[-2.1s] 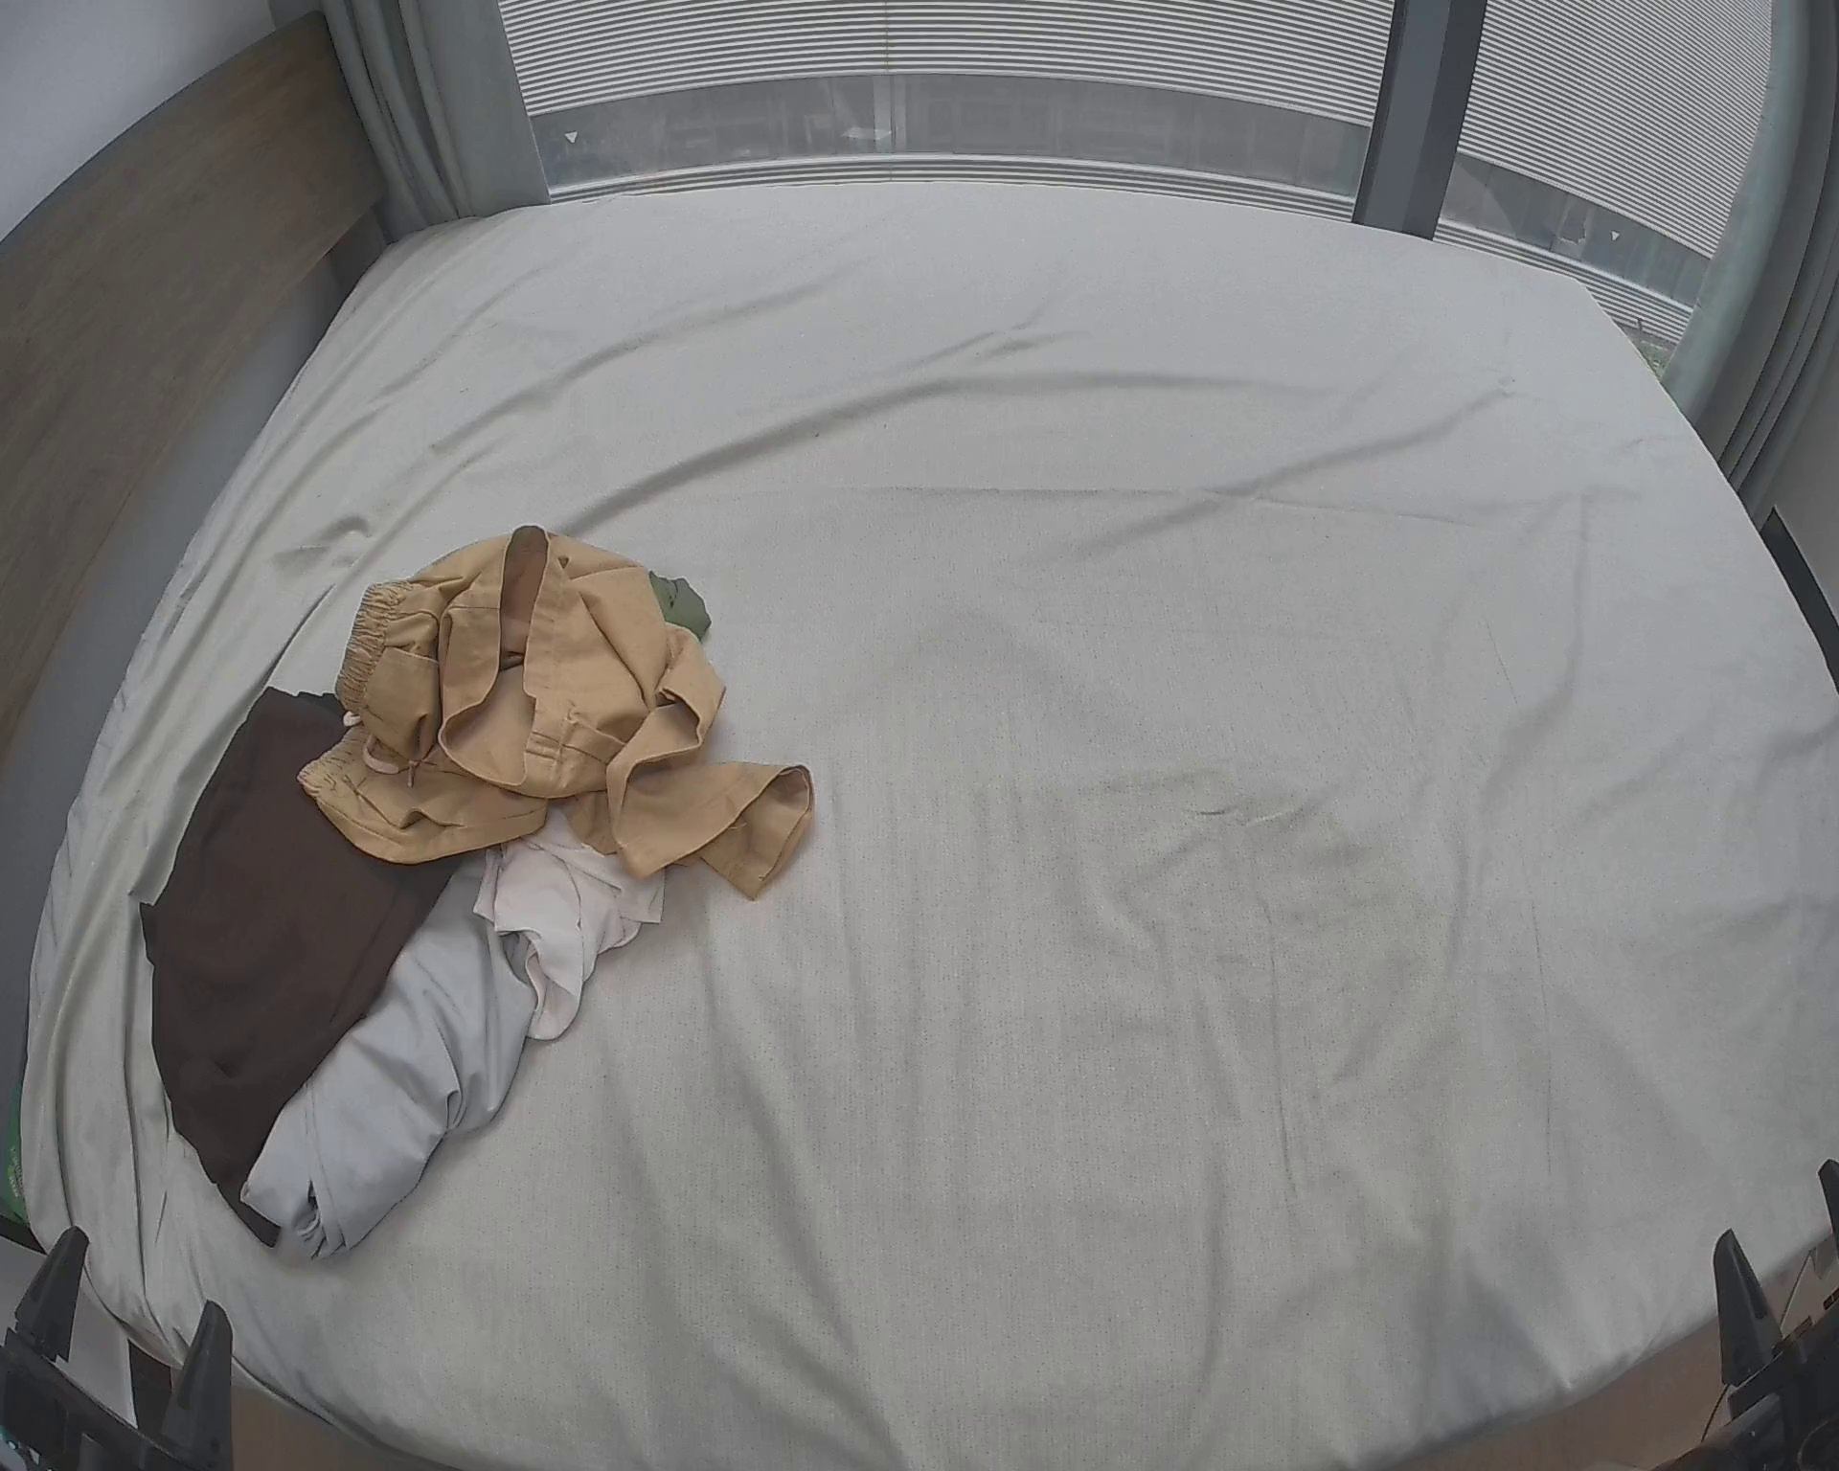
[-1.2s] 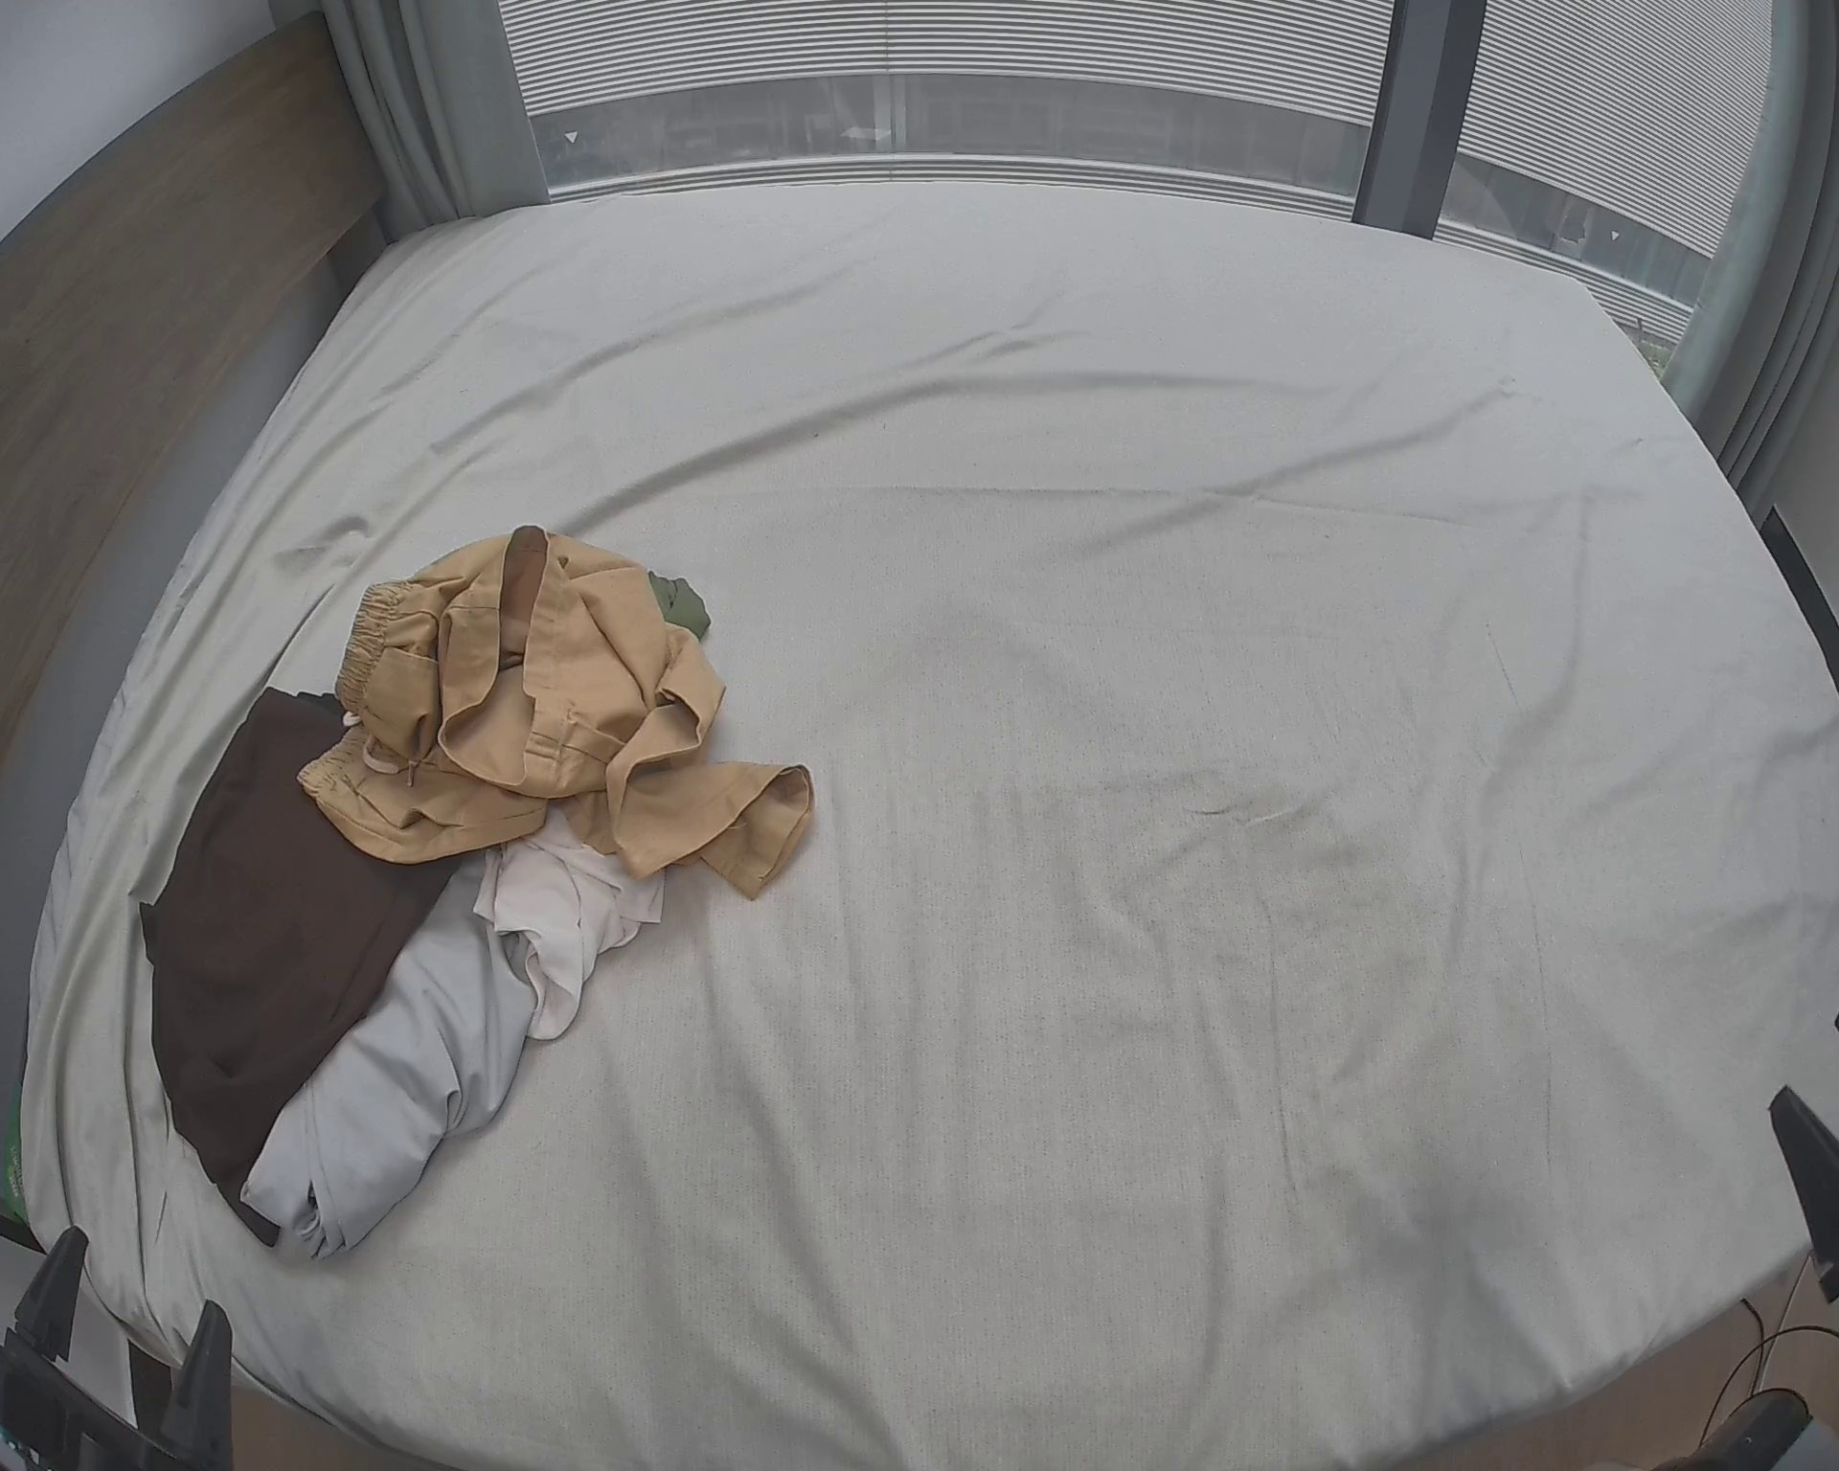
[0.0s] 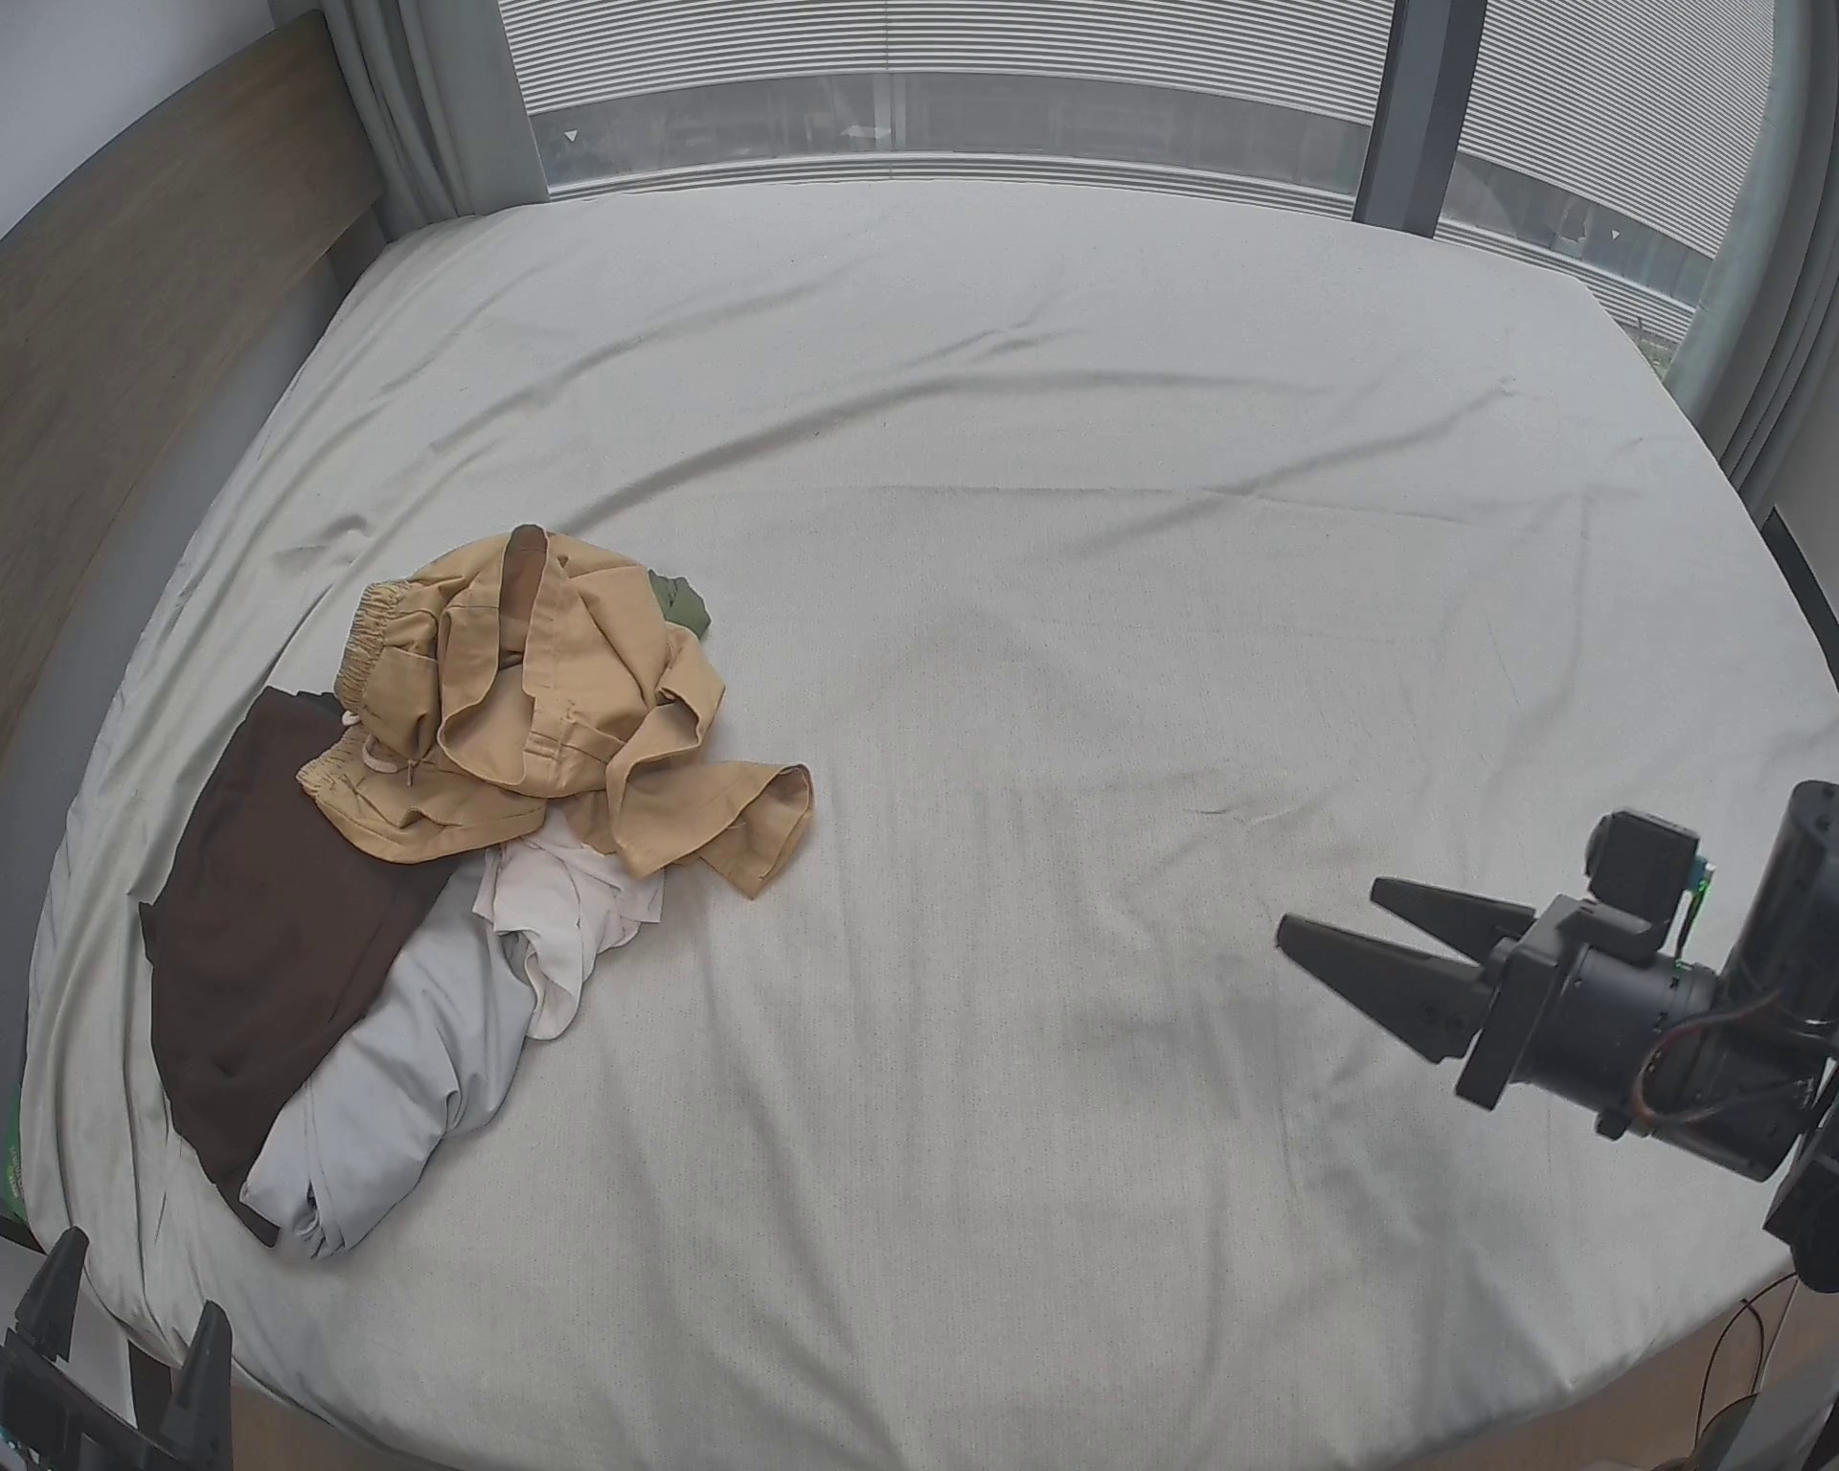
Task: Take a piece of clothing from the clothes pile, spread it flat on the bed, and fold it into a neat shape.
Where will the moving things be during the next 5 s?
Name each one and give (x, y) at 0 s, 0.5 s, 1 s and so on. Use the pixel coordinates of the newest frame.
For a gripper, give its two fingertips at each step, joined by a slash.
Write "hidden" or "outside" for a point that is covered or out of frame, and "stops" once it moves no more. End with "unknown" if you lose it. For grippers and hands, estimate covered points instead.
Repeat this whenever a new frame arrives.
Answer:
robot's right gripper: (1275, 928)/(1369, 889) (1120, 1048)/(1233, 997) (958, 999)/(1087, 954) (825, 965)/(962, 928) (780, 926)/(917, 901) (746, 898)/(882, 881) (722, 884)/(854, 871) (693, 858)/(823, 850) (684, 852)/(810, 845) (759, 891)/(767, 891) (765, 895)/(773, 894)

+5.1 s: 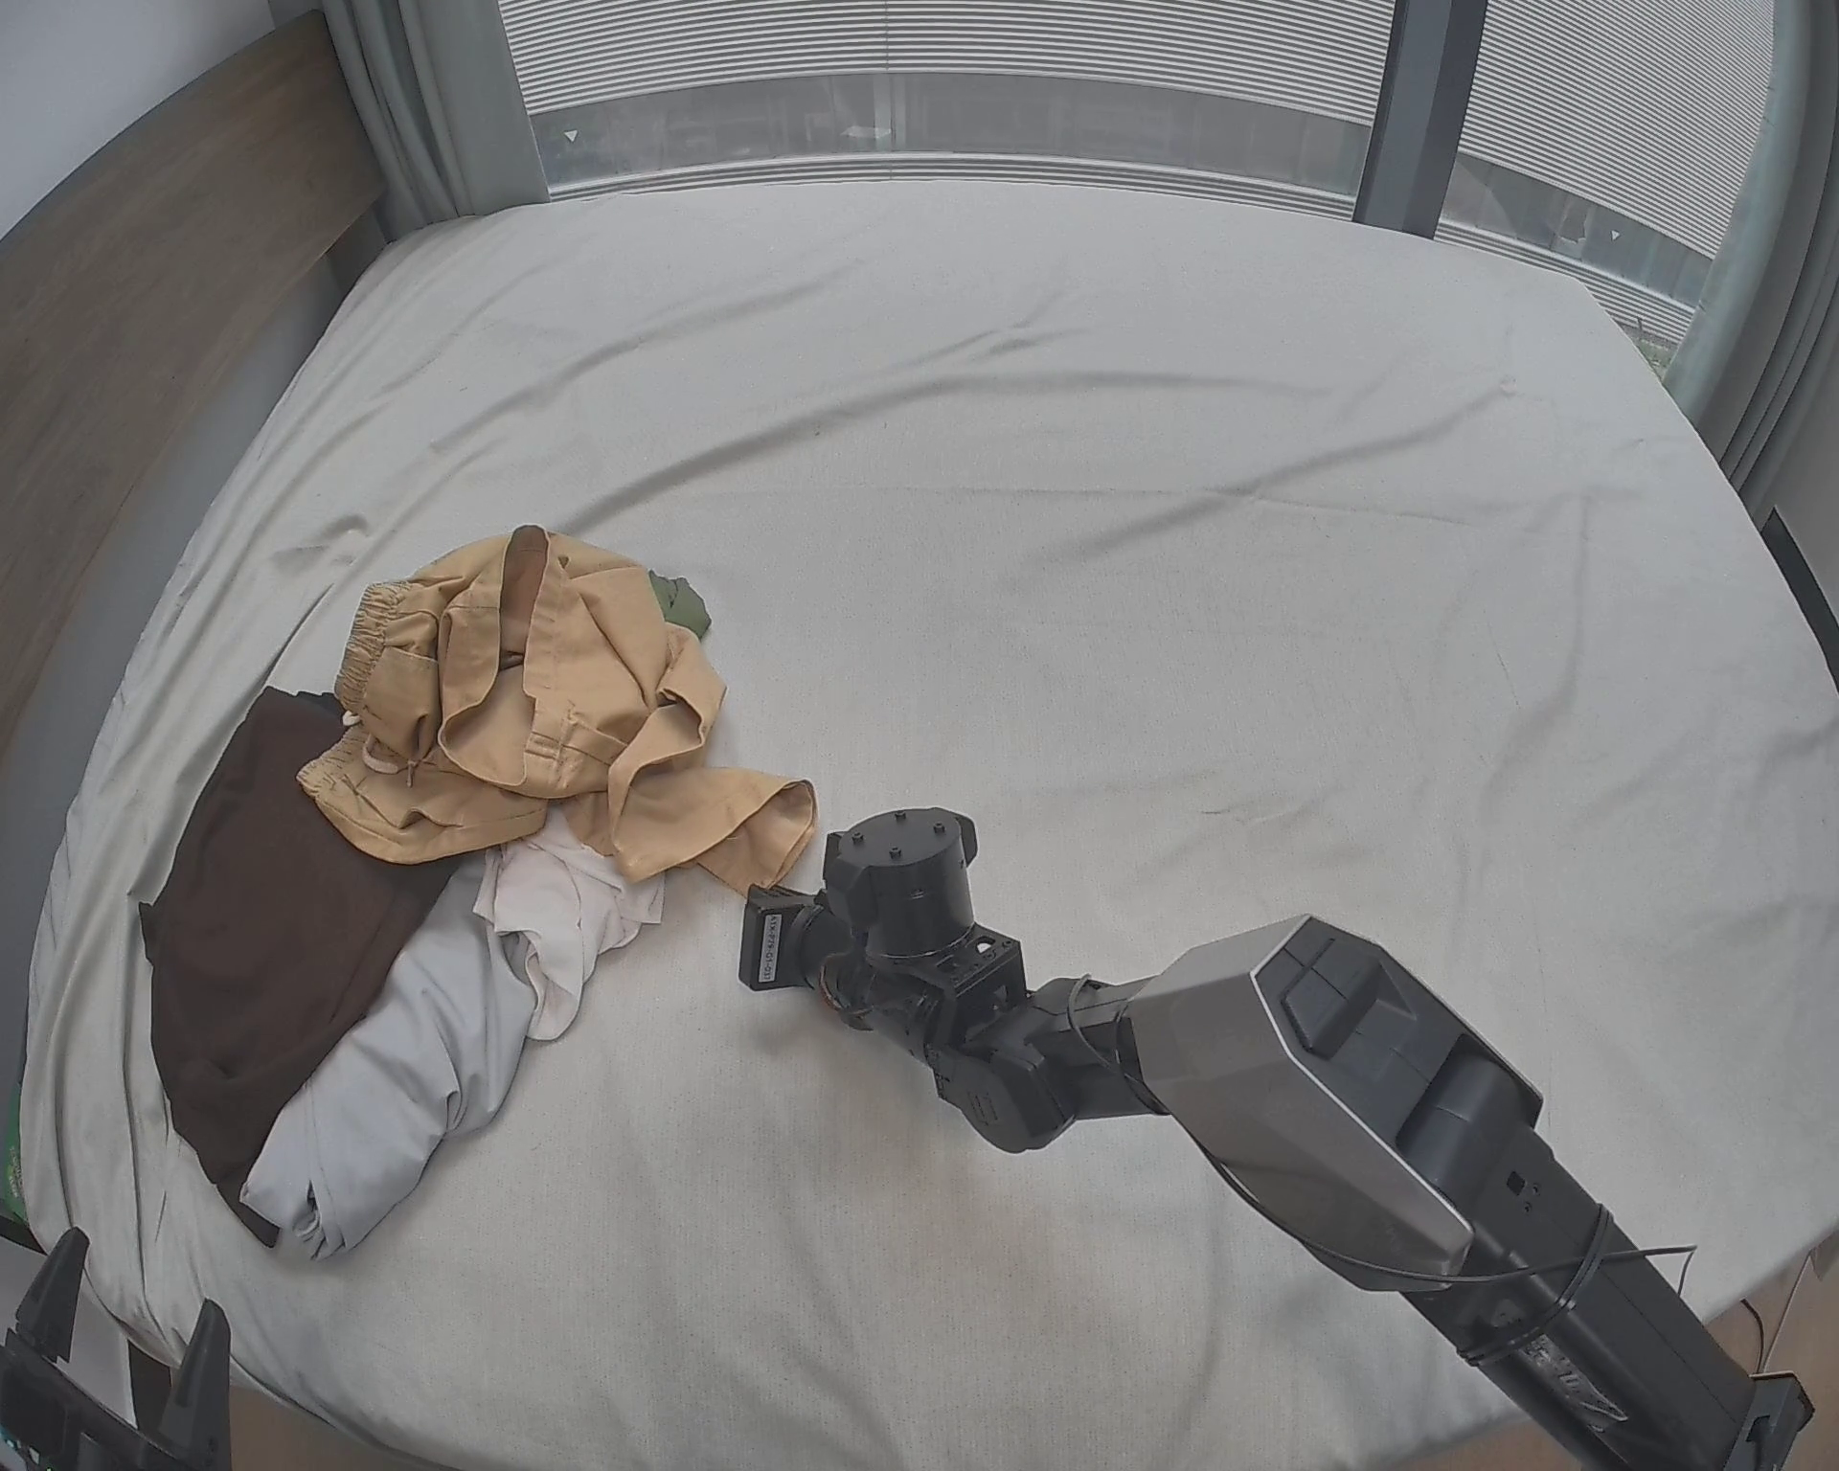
tan drawstring shorts: (540, 713) (552, 718) (592, 738) (649, 772) (675, 804) (692, 829) (721, 869) (762, 909) (798, 944) (837, 978) (878, 1015)
robot's right gripper: (766, 884)/(773, 884) (808, 923)/(815, 922) (864, 975)/(873, 974) (893, 1042)/(901, 1040) (918, 1087)/(925, 1085) (934, 1119)/(942, 1117) (989, 1180)/(997, 1177) (1051, 1221)/(1059, 1218) (1118, 1248)/(1125, 1245) (1189, 1254)/(1196, 1251) (1264, 1263)/(1271, 1260)

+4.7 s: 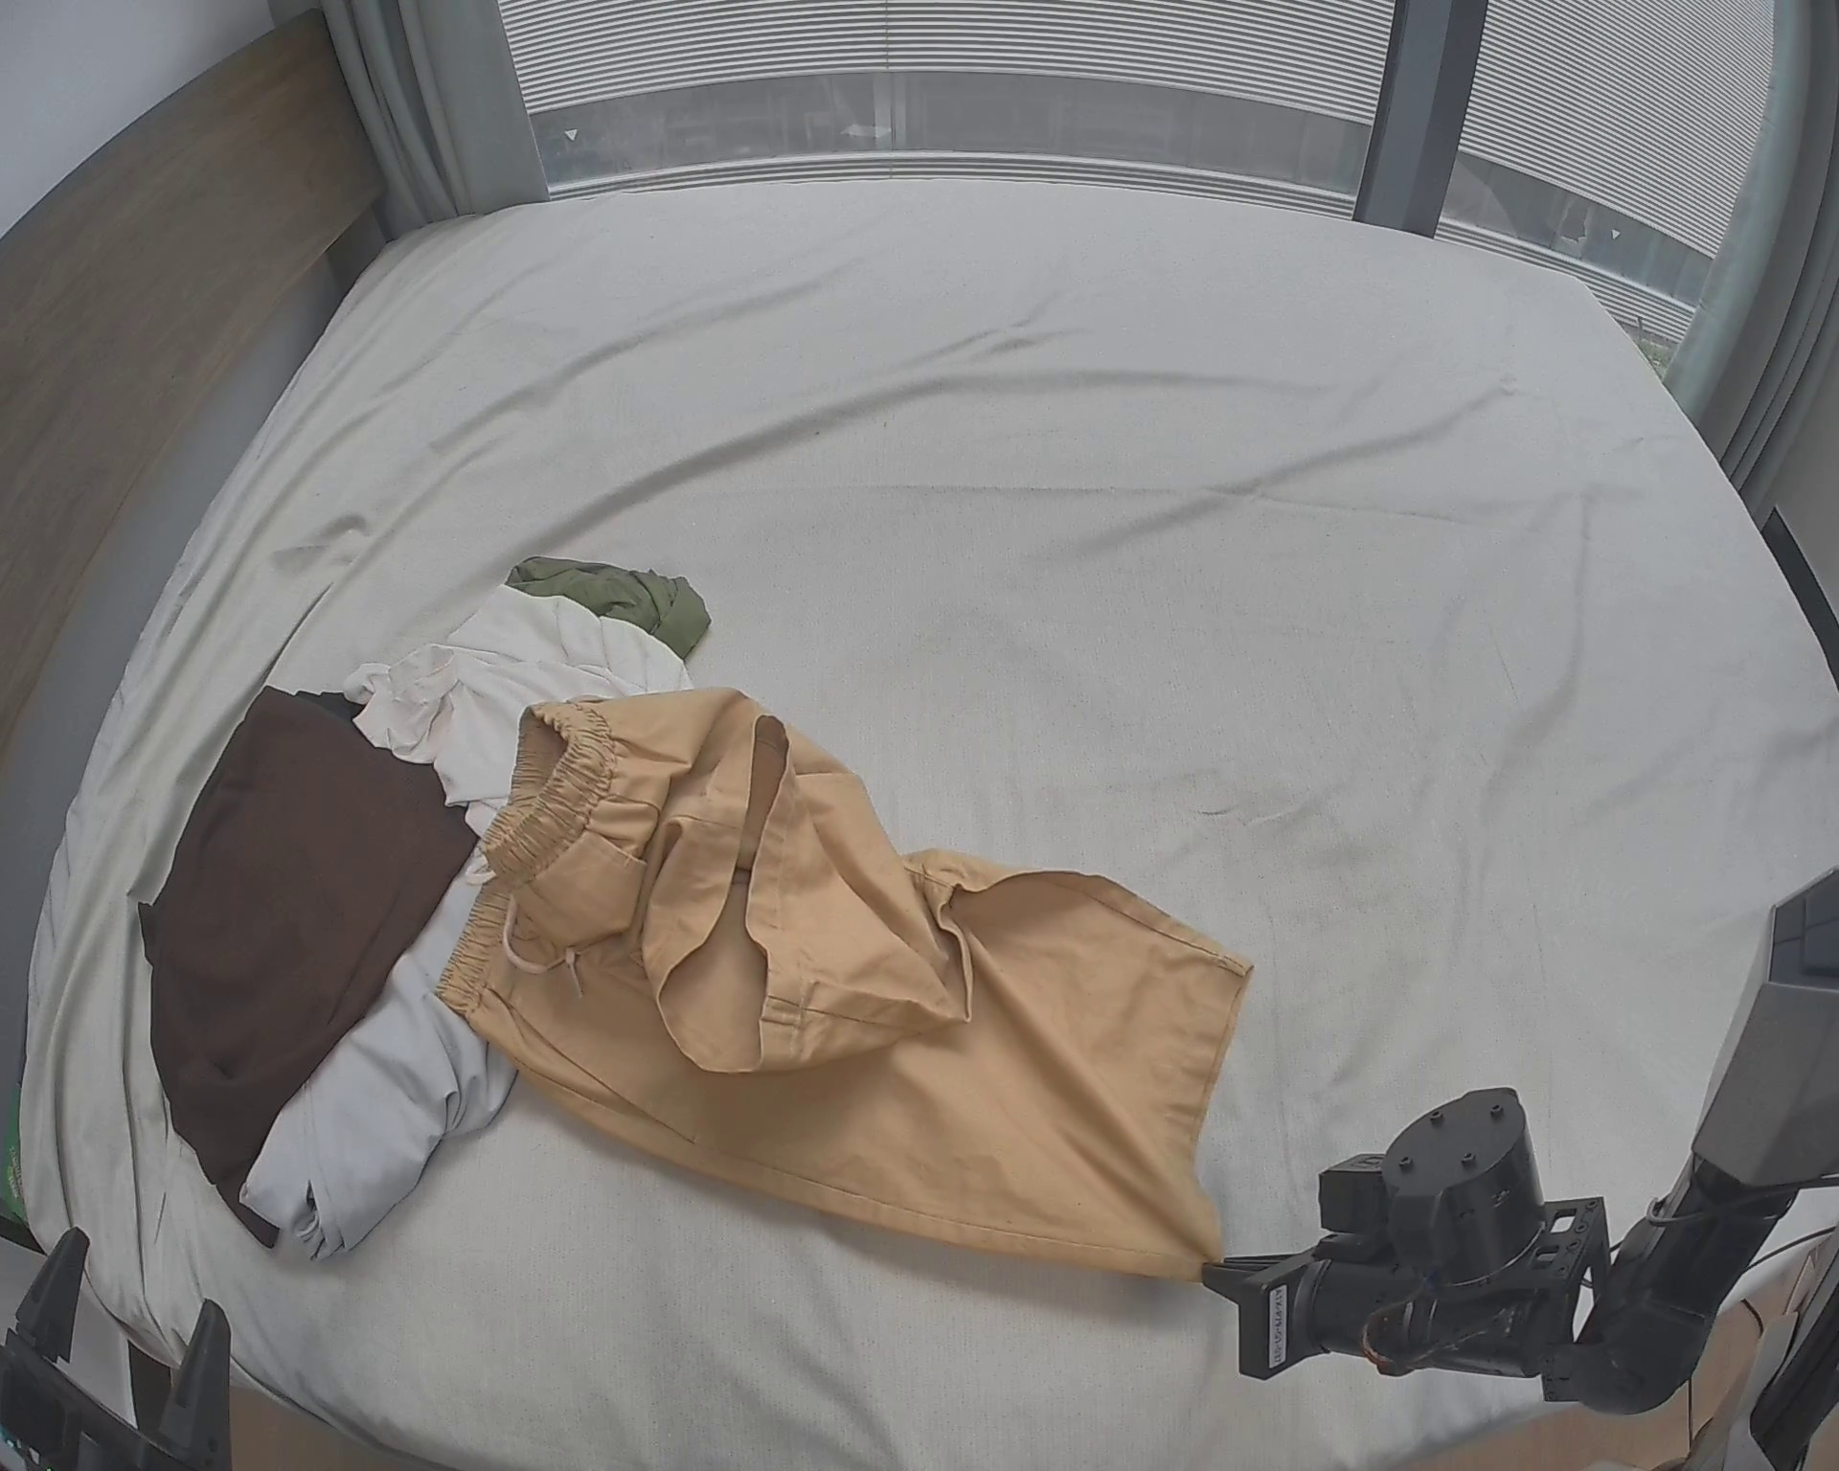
tan drawstring shorts: (853, 991) (894, 1031) (928, 1057) (971, 1080) (1000, 1098) stops
robot's left gripper: (83, 1231)/(211, 1304) (83, 1231)/(211, 1304) (83, 1231)/(211, 1304) (83, 1231)/(210, 1304) (83, 1231)/(210, 1304) (83, 1231)/(211, 1304) (83, 1231)/(211, 1304) (83, 1231)/(211, 1304) (83, 1231)/(211, 1304) (59, 1206)/(184, 1286) (7, 1005)/(85, 1127)
robot's right gripper: (1215, 1265)/(1222, 1262) (1299, 1266)/(1306, 1263) (1355, 1258)/(1362, 1255) (1417, 1241)/(1423, 1239) (1452, 1252)/(1458, 1250) (1445, 1253)/(1451, 1251) (1380, 1210)/(1493, 1180) (1291, 1150)/(1406, 1108) (1131, 1104)/(1253, 1056) (997, 1092)/(1129, 1041) (991, 1094)/(1123, 1043)

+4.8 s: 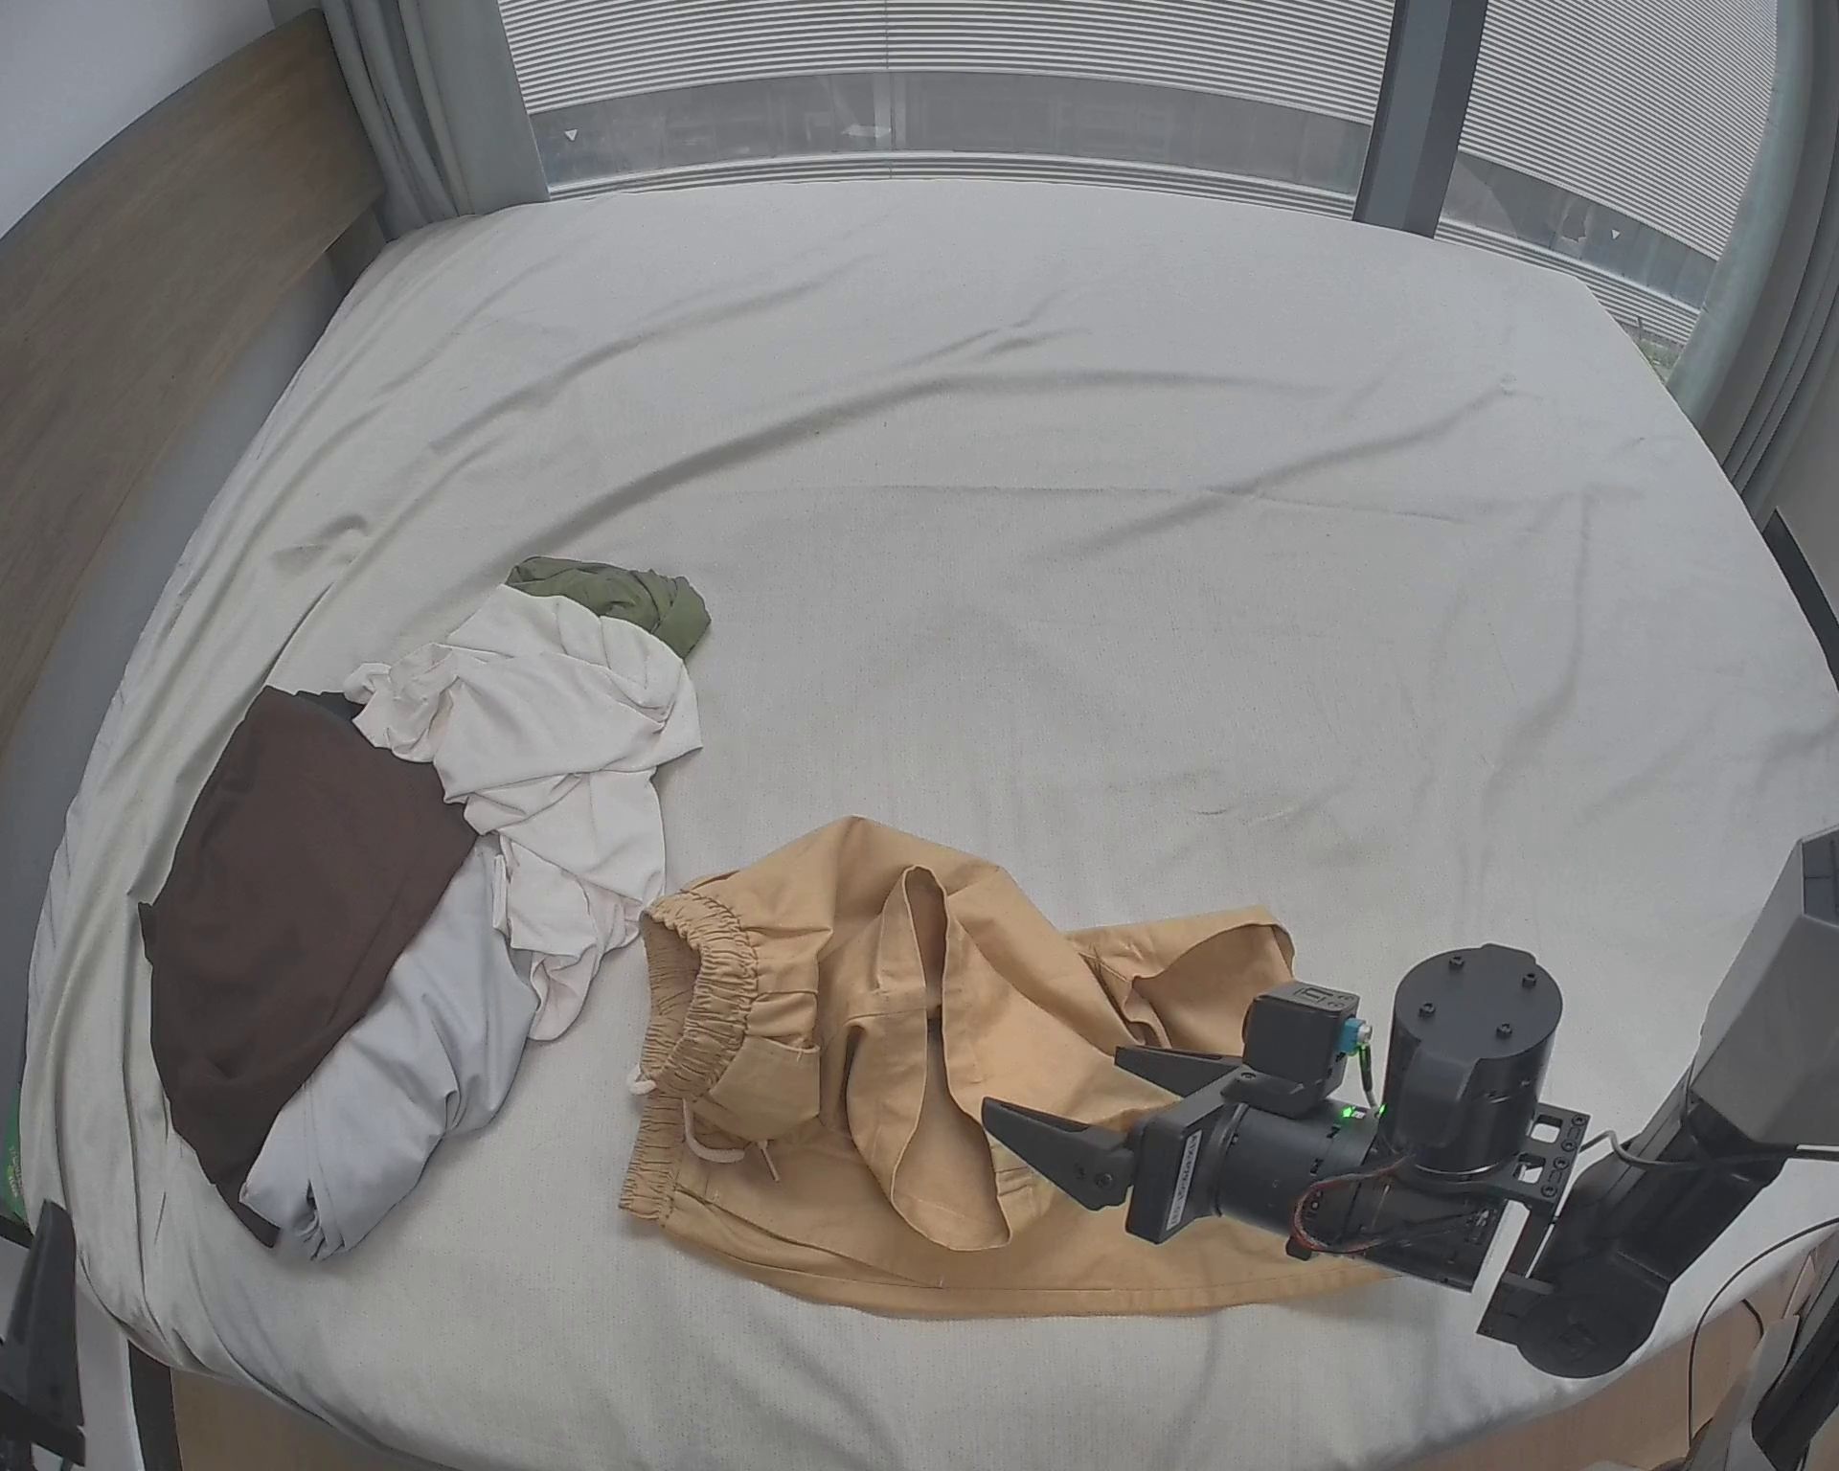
robot's left gripper: outside/(52, 1193) (186, 848)/(274, 928) (443, 903)/(565, 963) (528, 1002)/(650, 1055) (605, 991)/(732, 1046) (647, 1021)/(773, 1066) (677, 1010)/(803, 1046) (709, 982)/(833, 1016) (768, 1010)/(781, 1013) (743, 947)/(749, 948) (718, 939)/(724, 940)
robot's right gripper: (989, 1096)/(1121, 1045) (998, 1066)/(1129, 1018) (1061, 1012)/(1175, 961) (1088, 996)/(1197, 951) (1093, 991)/(1202, 948) (1095, 987)/(1203, 944) (1099, 983)/(1207, 940) (1101, 989)/(1208, 944) (1101, 989)/(1208, 945) (1087, 1032)/(1195, 981) (1049, 1042)/(1158, 985)

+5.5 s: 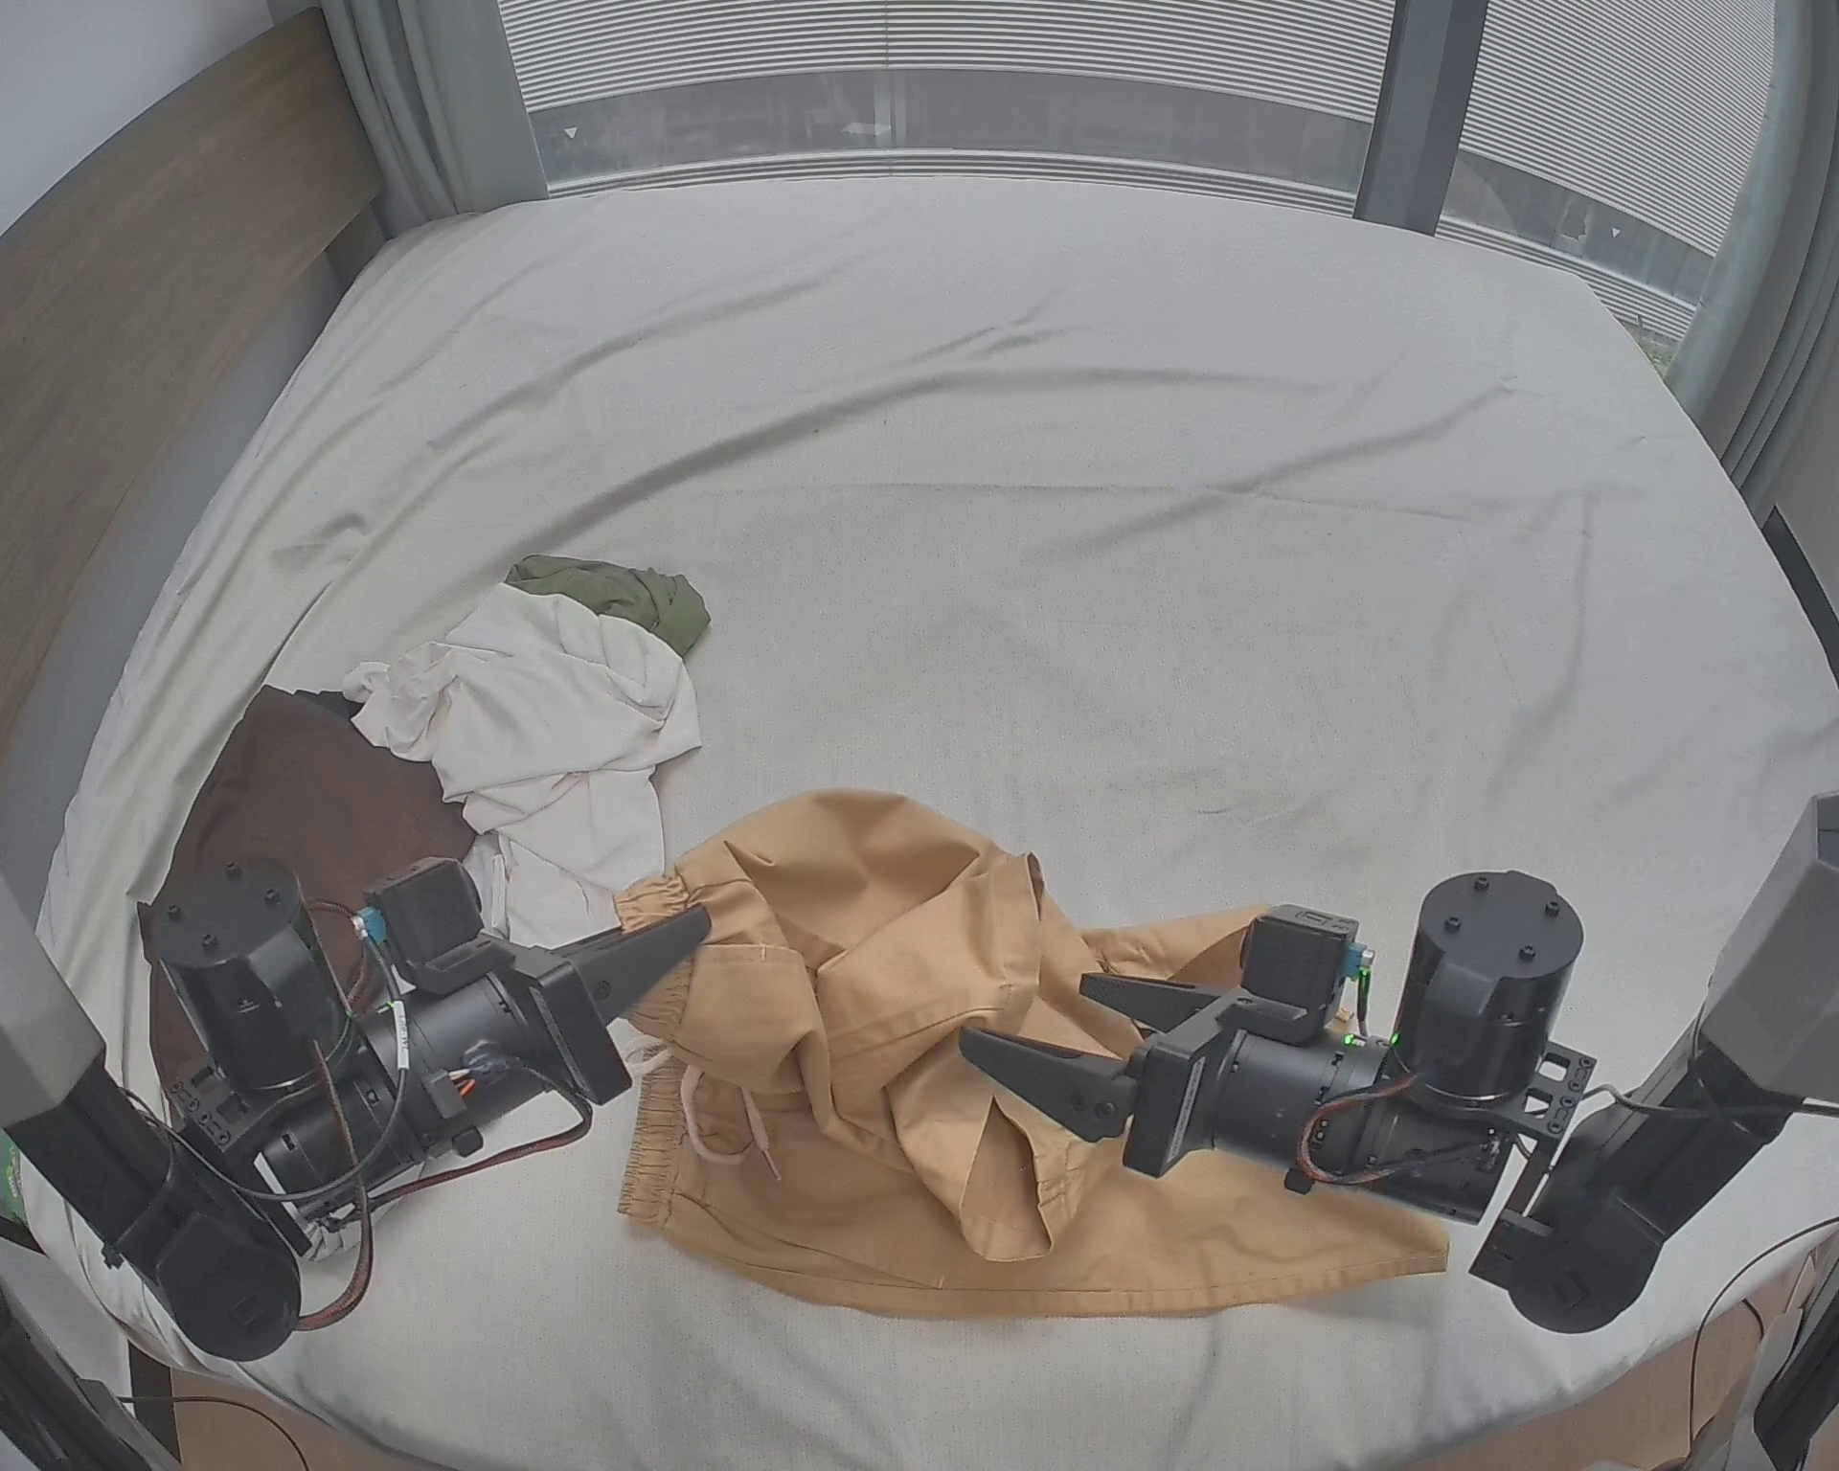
robot's left gripper: (693, 912)/(699, 913) (683, 922)/(690, 923) (693, 932)/(699, 933) (694, 937)/(700, 938) (691, 936)/(698, 937) (707, 938)/(713, 939) (705, 934)/(711, 935) (682, 946)/(771, 960) (691, 965)/(796, 979) (721, 971)/(779, 977) (732, 959)/(738, 959)
robot's right gripper: (963, 1018)/(1084, 967) (964, 984)/(1086, 940) (913, 1005)/(1032, 960) (851, 1059)/(974, 1004) (910, 1028)/(916, 1026) (1024, 1023)/(1030, 1021) (1107, 980)/(1112, 978) (1093, 979)/(1098, 977) (1088, 973)/(1093, 971) (1082, 965)/(1087, 963) (1050, 1014)/(1055, 1011)

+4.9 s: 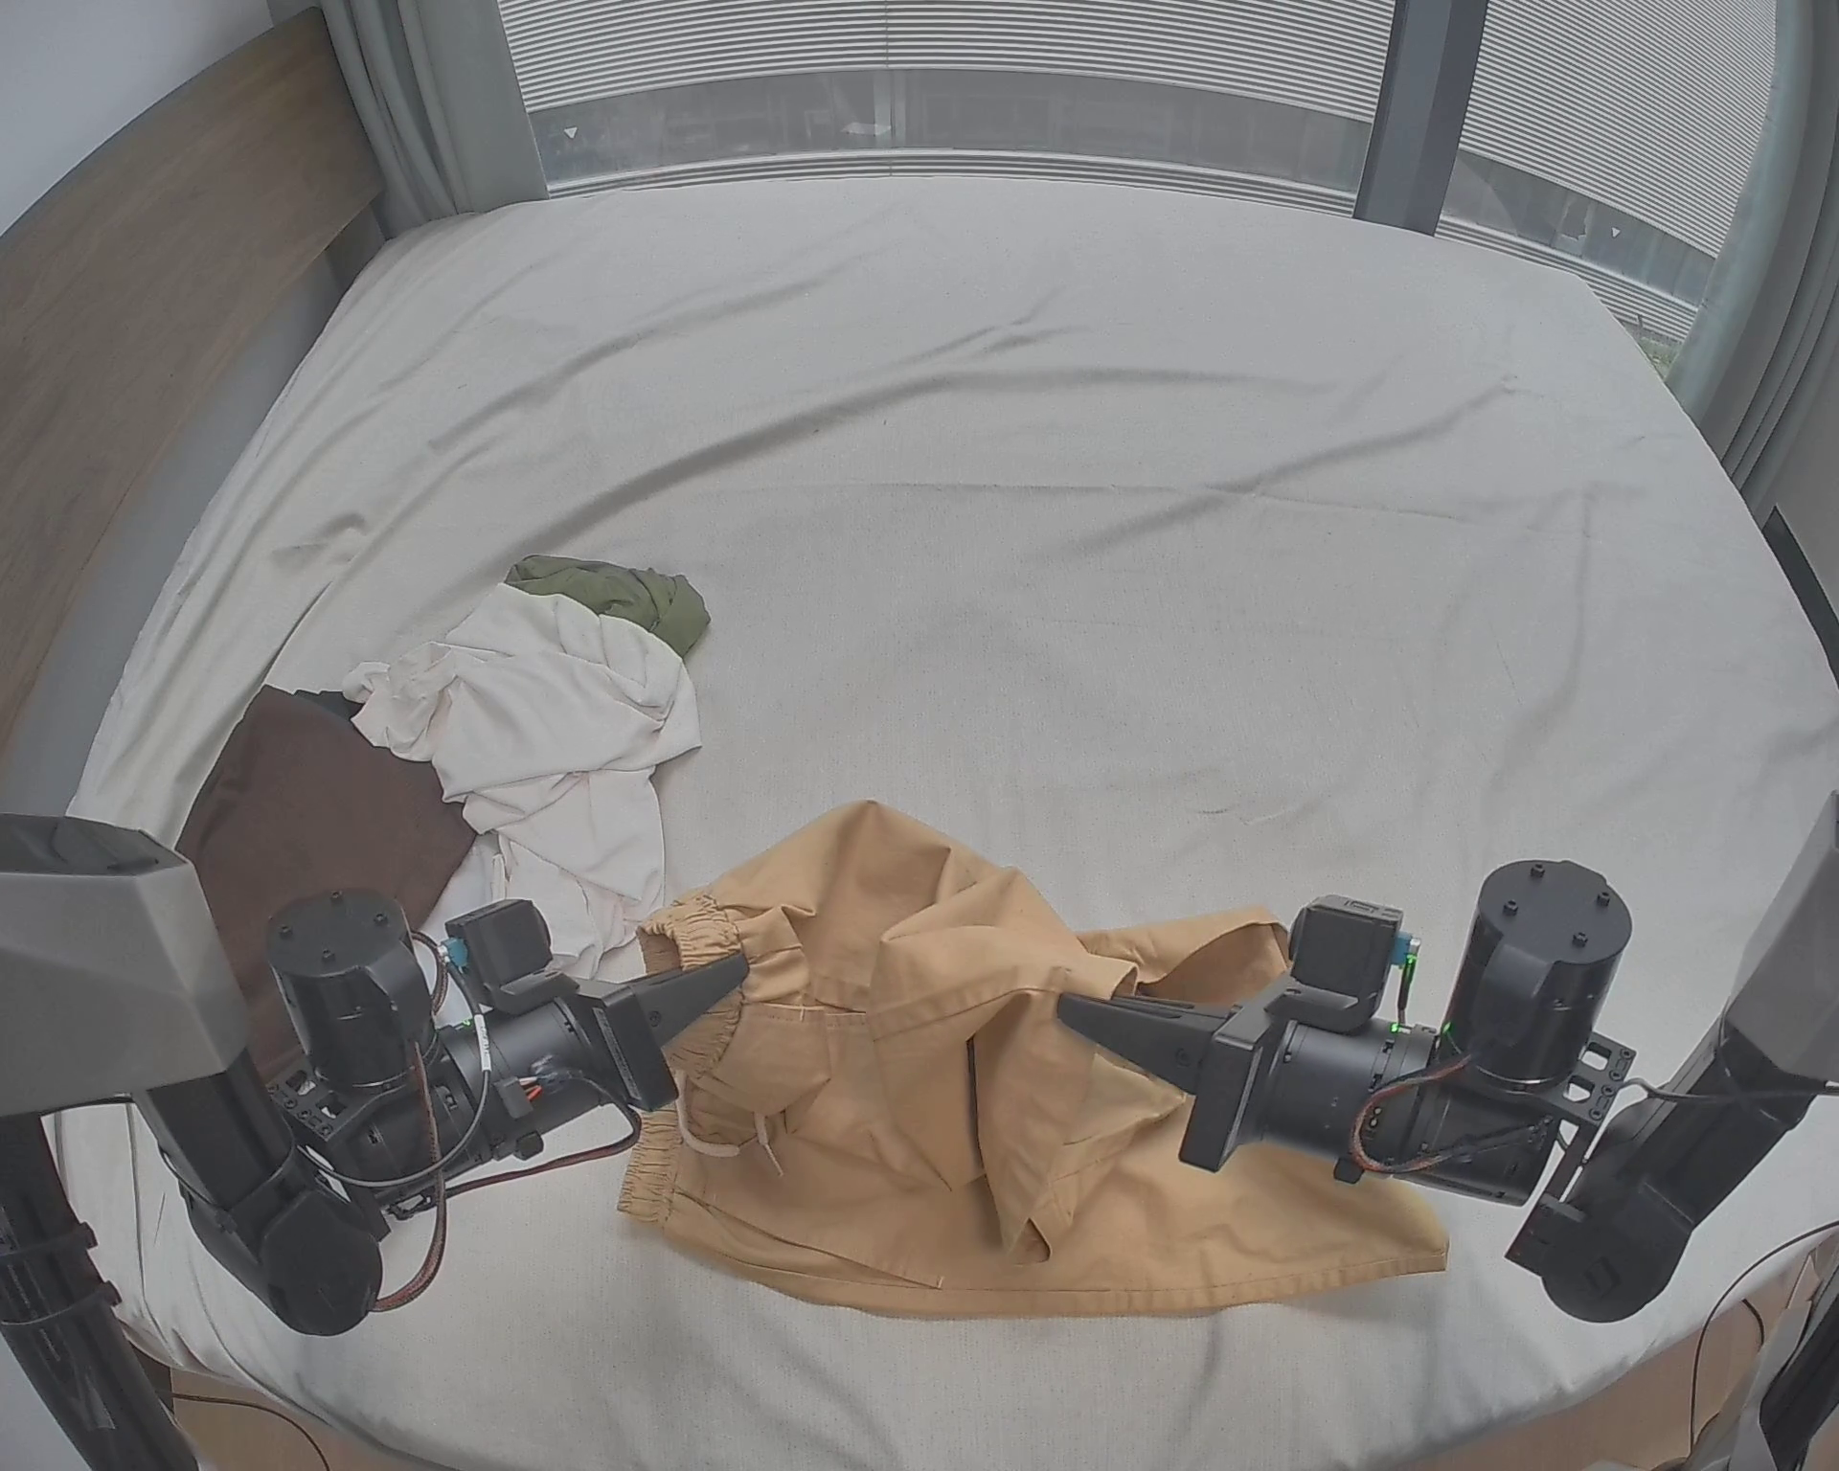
tan drawstring shorts: (997, 1095) (997, 1095) (997, 1095) (997, 1095) (997, 1092) (996, 1076) (995, 1050) (998, 1031) (1002, 1013) (1005, 997) (1008, 983)
robot's left gripper: (735, 961)/(740, 961) (722, 945)/(728, 945) (726, 946)/(731, 947) (726, 946)/(732, 946) (721, 937)/(727, 937) (697, 869)/(702, 870) (676, 811)/(682, 811) (654, 797)/(659, 797) (622, 778)/(627, 778) (596, 753)/(601, 752) (572, 743)/(577, 742)
robot's right gripper: (1061, 1001)/(1066, 998) (956, 1057)/(1056, 1005) (880, 1064)/(987, 1004) (845, 1063)/(945, 1008) (911, 1046)/(916, 1043) (1069, 984)/(1073, 981) (1216, 899)/(1219, 897) (1270, 852)/(1272, 850) (1328, 795)/(1330, 794) (1376, 745)/(1377, 745) (1409, 706)/(1410, 706)

